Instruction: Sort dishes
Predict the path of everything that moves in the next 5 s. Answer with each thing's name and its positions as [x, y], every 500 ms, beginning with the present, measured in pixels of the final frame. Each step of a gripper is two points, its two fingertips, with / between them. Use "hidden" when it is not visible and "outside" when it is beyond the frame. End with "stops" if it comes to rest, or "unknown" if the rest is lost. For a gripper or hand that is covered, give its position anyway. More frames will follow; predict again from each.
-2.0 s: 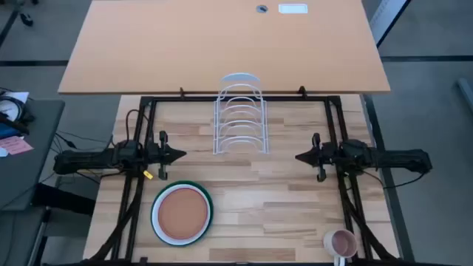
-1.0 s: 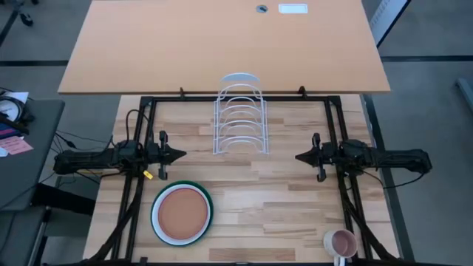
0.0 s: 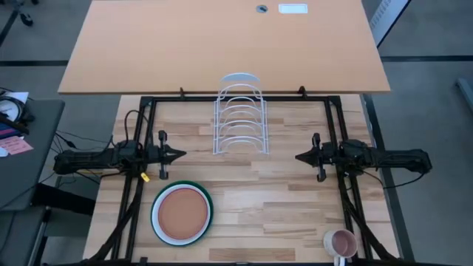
robot's left gripper: [187, 154]/[187, 154] [187, 154]/[187, 154] [187, 154]/[187, 154] [187, 154]/[187, 154] [182, 149]/[182, 149] [156, 122]/[156, 122] [157, 130]/[157, 130] [184, 155]/[184, 155] [184, 147]/[184, 147] [184, 146]/[184, 146] [177, 143]/[177, 143]
robot's right gripper: [295, 157]/[295, 157] [295, 158]/[295, 157] [295, 157]/[295, 157] [295, 157]/[295, 157] [295, 157]/[295, 157] [295, 157]/[295, 157] [295, 157]/[295, 157] [295, 158]/[295, 158] [316, 142]/[316, 142] [326, 125]/[326, 125] [287, 148]/[287, 148]

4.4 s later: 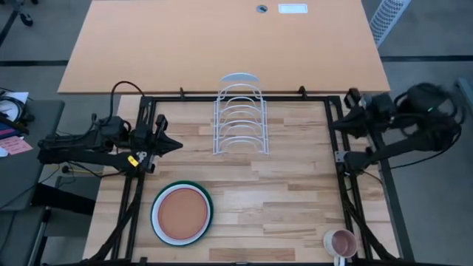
robot's left gripper: [184, 146]/[184, 146] [178, 143]/[178, 143] [178, 150]/[178, 150] [175, 163]/[175, 163] [172, 175]/[172, 175] [174, 188]/[174, 188] [178, 196]/[178, 196] [171, 211]/[171, 211] [173, 212]/[173, 212] [174, 210]/[174, 210] [179, 205]/[179, 205]
robot's right gripper: [326, 127]/[326, 127] [292, 140]/[292, 140] [275, 186]/[275, 186] [257, 193]/[257, 193] [236, 203]/[236, 203] [215, 211]/[215, 211] [218, 224]/[218, 224] [211, 215]/[211, 215] [211, 210]/[211, 210] stops

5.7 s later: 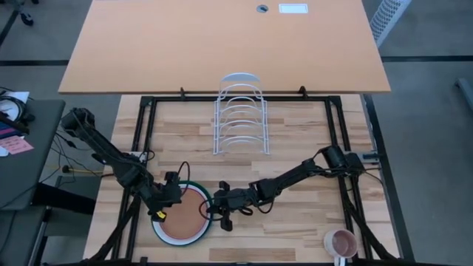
robot's left gripper: [181, 203]/[181, 203] [180, 204]/[180, 204] [175, 209]/[175, 209] [166, 203]/[166, 203] [165, 202]/[165, 202] [169, 204]/[169, 204] [174, 207]/[174, 207] [180, 206]/[180, 206] [176, 208]/[176, 208] stops

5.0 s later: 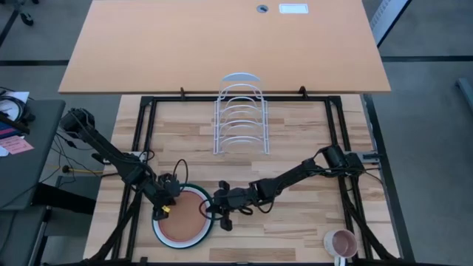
robot's right gripper: [206, 210]/[206, 210] [209, 214]/[209, 214] [211, 215]/[211, 215] [214, 215]/[213, 212] [205, 229]/[203, 222] [204, 233]/[202, 226] [205, 236]/[202, 229] [206, 235]/[204, 229] stops

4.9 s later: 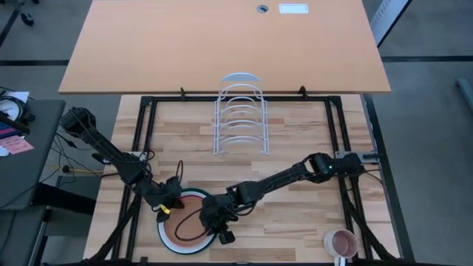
robot's right gripper: [208, 236]/[206, 231] [211, 235]/[209, 230] [214, 236]/[210, 228] [213, 230]/[212, 228] [212, 225]/[212, 225] [209, 219]/[209, 219] [213, 218]/[213, 218] stops

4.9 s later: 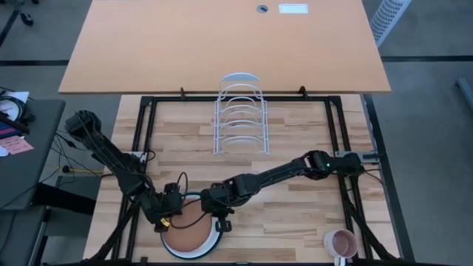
robot's left gripper: [181, 214]/[181, 214] [173, 212]/[173, 212] [169, 211]/[169, 211] [169, 213]/[169, 213] [169, 214]/[169, 214] [170, 213]/[170, 213] [171, 213]/[171, 213] [171, 214]/[171, 214] stops
robot's right gripper: [213, 216]/[213, 216] [214, 216]/[214, 216] [214, 217]/[214, 217] [214, 217]/[214, 217] [214, 217]/[214, 217] [214, 217]/[214, 217] [214, 217]/[214, 217] [214, 218]/[214, 218] [206, 221]/[206, 219] [204, 235]/[201, 227] [207, 238]/[204, 230]

